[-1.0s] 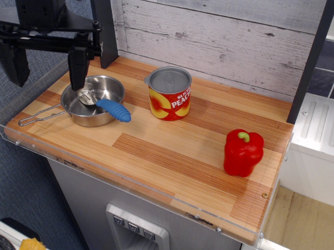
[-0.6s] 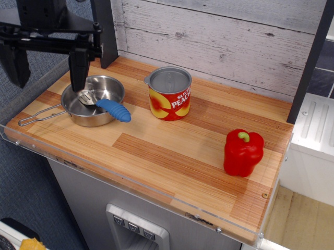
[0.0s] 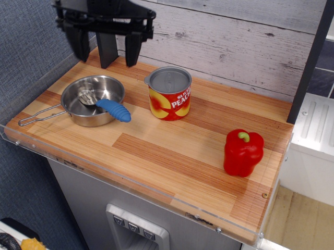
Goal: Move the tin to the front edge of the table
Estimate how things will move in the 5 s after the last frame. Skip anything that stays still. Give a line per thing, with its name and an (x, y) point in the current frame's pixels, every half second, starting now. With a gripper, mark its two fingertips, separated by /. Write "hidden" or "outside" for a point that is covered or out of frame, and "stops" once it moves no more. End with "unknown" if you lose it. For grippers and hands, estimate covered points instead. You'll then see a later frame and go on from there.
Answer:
sliced peaches tin: (170, 93) (170, 93) (170, 93) (169, 94) (167, 97) (174, 109) (179, 127) (181, 145) (178, 161) (171, 165) (167, 162)
black two-finger gripper: (83, 61)/(130, 66) (116, 51)/(159, 52) (132, 51)/(169, 51) (144, 58)/(179, 58) (145, 82)/(181, 82) (153, 95)/(191, 93) (157, 113)/(196, 111) (157, 130)/(200, 129) (153, 142)/(198, 141) (140, 136)/(184, 135) (123, 105)/(165, 104)

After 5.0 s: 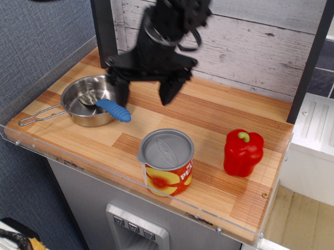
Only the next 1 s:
black two-finger gripper: (123, 105)/(165, 104) (69, 97)/(115, 95) (19, 89)/(72, 91)

